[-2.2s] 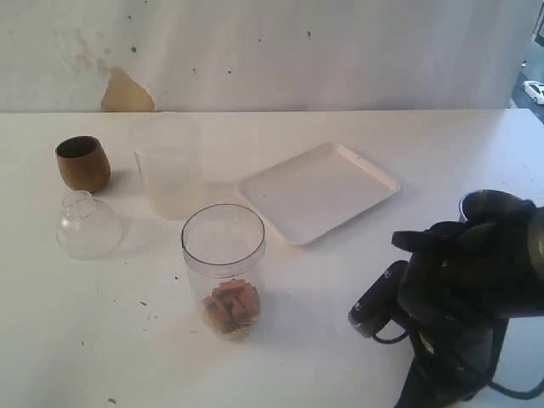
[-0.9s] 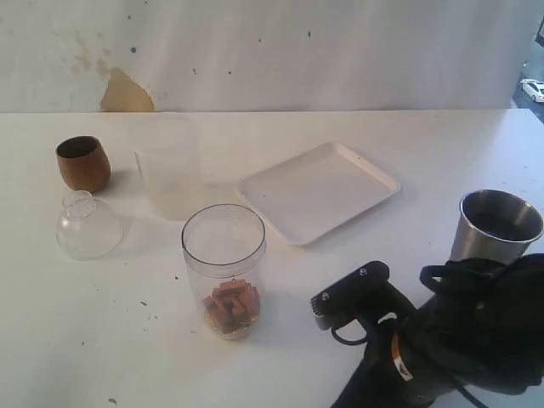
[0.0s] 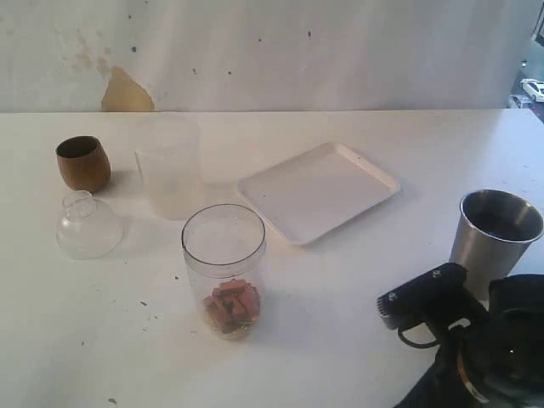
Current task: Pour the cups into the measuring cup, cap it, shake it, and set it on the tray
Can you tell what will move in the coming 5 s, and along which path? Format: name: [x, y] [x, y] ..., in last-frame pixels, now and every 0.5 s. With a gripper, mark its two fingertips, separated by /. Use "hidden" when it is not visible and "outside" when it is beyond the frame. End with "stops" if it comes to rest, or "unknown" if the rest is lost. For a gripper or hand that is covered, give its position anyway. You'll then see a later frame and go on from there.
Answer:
robot's right gripper: [458, 393]/[458, 393] outside outside outside outside outside outside outside outside outside outside

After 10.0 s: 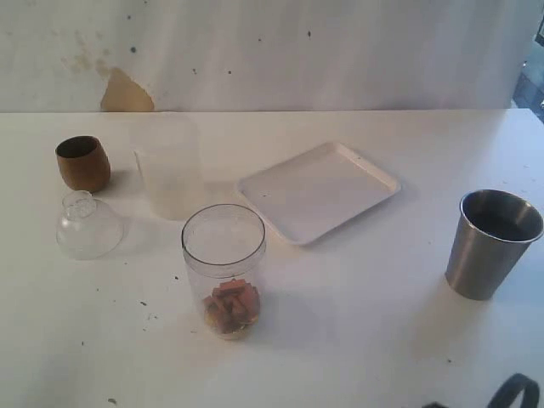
robot's right gripper: outside outside outside outside outside outside outside outside outside outside [271, 243]/[294, 203]

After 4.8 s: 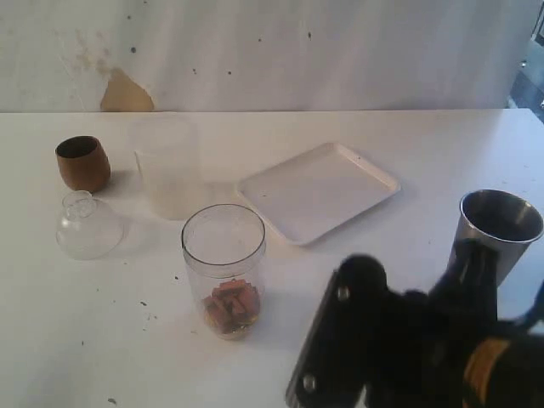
gold coin: hidden [241, 193] hidden hidden [230, 304] stops
robot's right gripper: [369, 379]/[384, 331] [191, 213]/[216, 186] [204, 230]/[232, 214] [204, 245]/[231, 229] [185, 208]/[228, 183] [411, 88]/[464, 58] [521, 94]/outside [528, 99]/outside [469, 193]/outside [437, 264]/[529, 258] [459, 252]/[541, 258]

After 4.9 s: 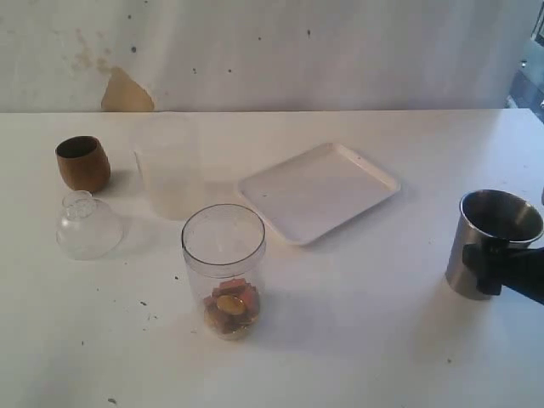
steel cup: [492, 244] [492, 244] [492, 244] [491, 244] [490, 243] [490, 243] [490, 241] [469, 233] [382, 156] [282, 149] [272, 166]
robot's right gripper: [465, 253]/outside [455, 253]/[534, 262] [448, 241]/[524, 249] [434, 255]/[506, 260] [434, 252]/[506, 255] [441, 240]/[515, 246] [448, 244]/[503, 247] [428, 238]/[479, 237] [332, 171]/[377, 144] [272, 192]/[301, 142] [270, 202]/[286, 142]

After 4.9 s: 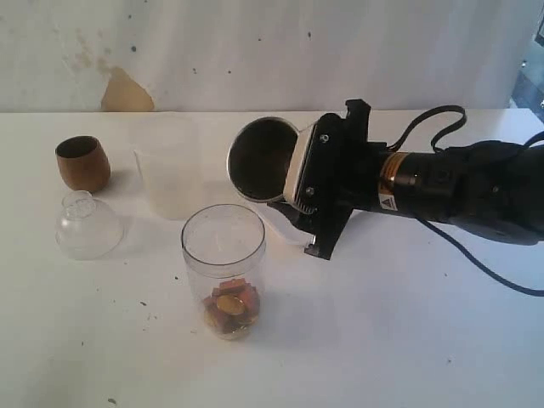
steel cup: [274, 166] [267, 168] [264, 162] [264, 162] [264, 163] [265, 160] [272, 138] [358, 116] [440, 104] [435, 145] [428, 169]
robot's right gripper: [272, 200]/[289, 141] [269, 194]/[277, 132] [270, 184]/[273, 121] [271, 180]/[271, 117] [273, 179]/[269, 117] [273, 179]/[268, 116] [264, 167]/[283, 106] [299, 111]/[347, 82] [409, 112]/[460, 110] [404, 171]/[448, 169] [397, 177]/[452, 174]

